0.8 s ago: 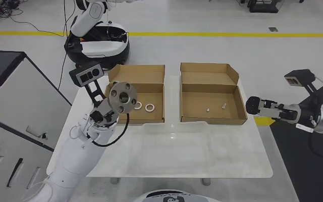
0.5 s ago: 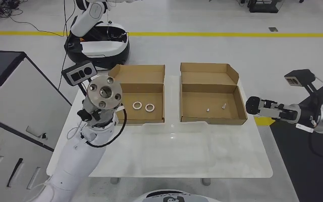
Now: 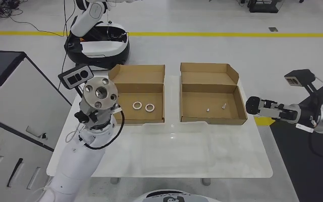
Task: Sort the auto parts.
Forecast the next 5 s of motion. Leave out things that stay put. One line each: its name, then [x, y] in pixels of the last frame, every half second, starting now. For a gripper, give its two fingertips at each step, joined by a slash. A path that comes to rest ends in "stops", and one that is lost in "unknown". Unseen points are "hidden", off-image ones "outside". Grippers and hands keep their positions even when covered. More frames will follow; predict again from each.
round metal flange with bolt holes: [100, 93] [119, 102] [111, 100] [105, 99] [110, 97] [120, 92] [152, 75] [152, 78] [137, 85] [127, 94] [123, 103]
robot's left gripper: [106, 87]/[92, 95] [122, 95]/[111, 103] [94, 87]/[79, 96] [113, 95]/[101, 103] [112, 95]/[99, 103] [127, 86]/[118, 92] [153, 72]/[150, 77] [154, 72]/[156, 74] [134, 83]/[137, 84] [122, 92]/[126, 93] [120, 101]/[124, 103]

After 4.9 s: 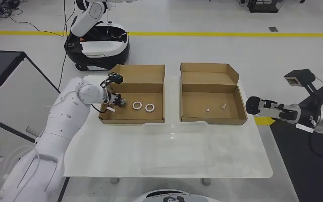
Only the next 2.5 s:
robot's left gripper: [120, 100]/[124, 102] [120, 102]/[124, 104] [118, 100]/[127, 107] [121, 88]/[138, 102] [145, 99]/[158, 113] [150, 94]/[155, 105]

